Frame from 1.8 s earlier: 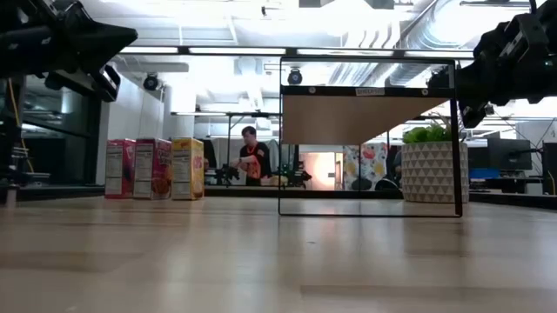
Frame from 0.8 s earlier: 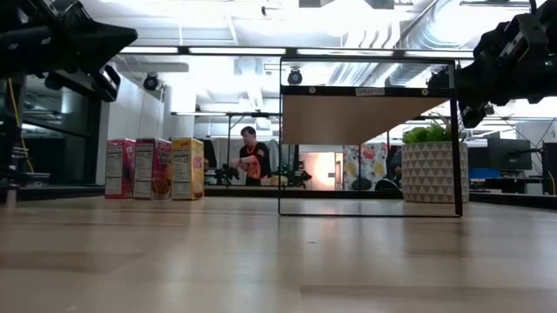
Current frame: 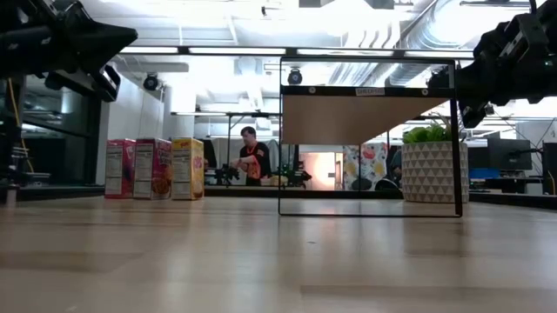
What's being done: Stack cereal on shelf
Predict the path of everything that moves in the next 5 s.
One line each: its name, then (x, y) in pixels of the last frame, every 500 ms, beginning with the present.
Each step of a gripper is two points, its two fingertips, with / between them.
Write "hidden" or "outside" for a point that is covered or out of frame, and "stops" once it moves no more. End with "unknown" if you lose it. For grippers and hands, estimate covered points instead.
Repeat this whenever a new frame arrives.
robot's left gripper: (136, 37)/(135, 36) (136, 37)/(135, 36) (136, 37)/(135, 36) (136, 37)/(136, 36) (136, 37)/(135, 36) (136, 37)/(135, 36) (136, 37)/(135, 36) (136, 37)/(135, 36) (138, 37)/(138, 37) (155, 31)/(154, 25) (164, 66)/(181, 60)

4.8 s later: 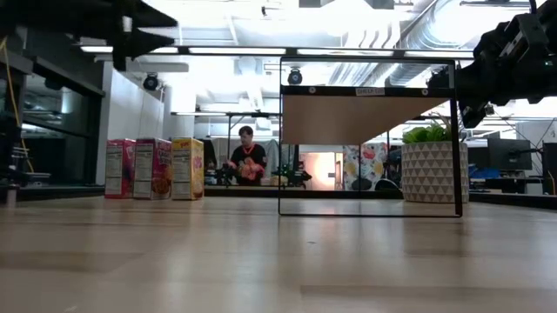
magenta cereal box: (152, 169) (152, 169) (152, 169) (152, 169) (152, 169) (150, 162) (150, 136) (185, 48) (282, 37) (290, 74) (287, 96)
robot's left gripper: (176, 45)/(180, 29) (150, 100)/(171, 98) (147, 137)/(168, 139) (149, 151)/(170, 153) (145, 160)/(165, 165) (149, 162)/(161, 164) (150, 130)/(161, 130) (188, 47)/(198, 41) (280, 33)/(288, 28) (287, 75)/(295, 74) (289, 99)/(297, 97)

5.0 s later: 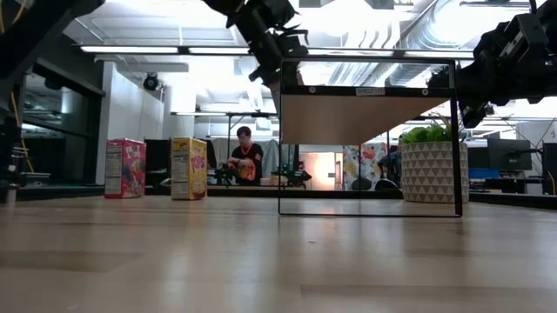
magenta cereal box: (287, 96) (290, 98) (294, 100) (297, 102) (297, 102) (297, 102) (297, 102) (300, 101) (304, 100) (309, 100) (309, 100)
robot's left gripper: (289, 99)/(297, 97) (294, 97)/(302, 95) (297, 95)/(308, 91) (299, 77)/(311, 72) (281, 70)/(286, 69) (269, 96)/(269, 96) (267, 108)/(267, 108) (284, 117)/(284, 117) (297, 111)/(297, 111) (288, 115)/(288, 115) (292, 118)/(292, 118)

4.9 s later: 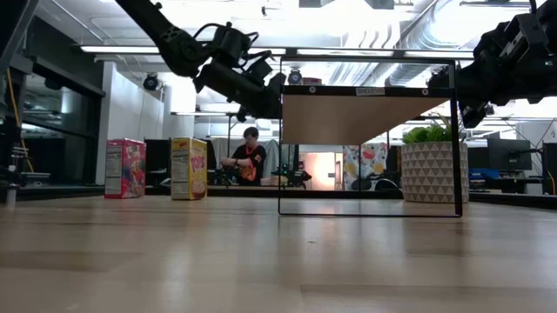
magenta cereal box: (309, 100) (309, 100) (310, 100) (312, 100) (315, 100) (316, 100) stops
robot's left gripper: (292, 117)/(292, 117) (291, 123)/(291, 123) (299, 131)/(299, 131) (302, 132)/(302, 132) (304, 132)/(304, 132) (308, 125)/(308, 125) (309, 115)/(309, 115) (304, 119)/(304, 119) (306, 117)/(306, 117) (309, 111)/(309, 111) (304, 107)/(304, 107)

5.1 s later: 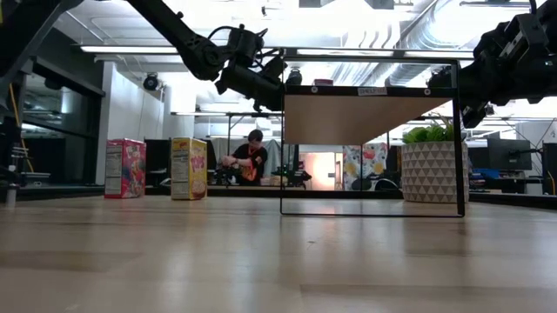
robot's left gripper: (305, 108)/(305, 108) (305, 123)/(305, 123) (305, 127)/(305, 127) (309, 123)/(309, 123) (304, 121)/(304, 121) (270, 50)/(270, 50) (200, 14)/(200, 14) (195, 21)/(195, 21) stops
robot's right gripper: (428, 86)/(428, 86) (428, 86)/(428, 86) (428, 86)/(428, 86) (428, 86)/(428, 86) (428, 86)/(428, 86) (428, 86)/(428, 86) (428, 86)/(428, 86) (428, 86)/(428, 86) (424, 87)/(424, 87) (430, 61)/(430, 61) outside

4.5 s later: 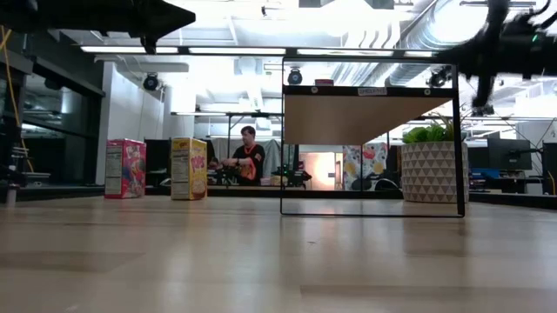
robot's right gripper: (432, 52)/(432, 52) outside outside outside outside outside outside outside outside outside outside

